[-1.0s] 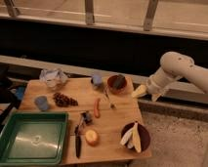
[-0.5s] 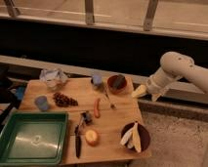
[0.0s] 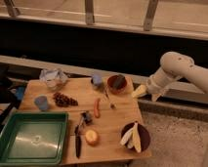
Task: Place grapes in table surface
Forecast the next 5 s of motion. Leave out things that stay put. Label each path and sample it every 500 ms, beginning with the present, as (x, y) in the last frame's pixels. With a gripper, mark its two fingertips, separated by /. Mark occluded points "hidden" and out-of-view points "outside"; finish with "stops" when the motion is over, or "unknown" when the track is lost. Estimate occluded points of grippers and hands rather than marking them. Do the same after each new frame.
robot's right gripper: (133, 98)/(153, 100) (133, 98)/(153, 100) (133, 98)/(153, 100) (129, 94)/(148, 95) (114, 87)/(132, 87) (116, 87)/(135, 87) (103, 89)/(121, 87) (91, 91)/(108, 88) (89, 92)/(107, 88) (74, 91)/(92, 85) (60, 95)/(77, 88)

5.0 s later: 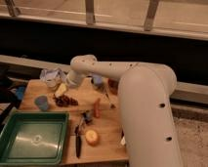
bunch of dark red grapes: (64, 100) (64, 100) (64, 100) (64, 102) (60, 103) (58, 104) (58, 104) (62, 97) (70, 89) (80, 91) (82, 94)
robot's right gripper: (60, 95)/(77, 88) (59, 96)/(76, 89) (60, 98)/(76, 92) (55, 103)/(70, 98) (53, 106)/(66, 101) (59, 105)/(62, 104) (61, 106)/(62, 105) (64, 97)/(65, 96) (72, 87)/(72, 87) (84, 90)/(85, 90) (82, 92)/(88, 92)

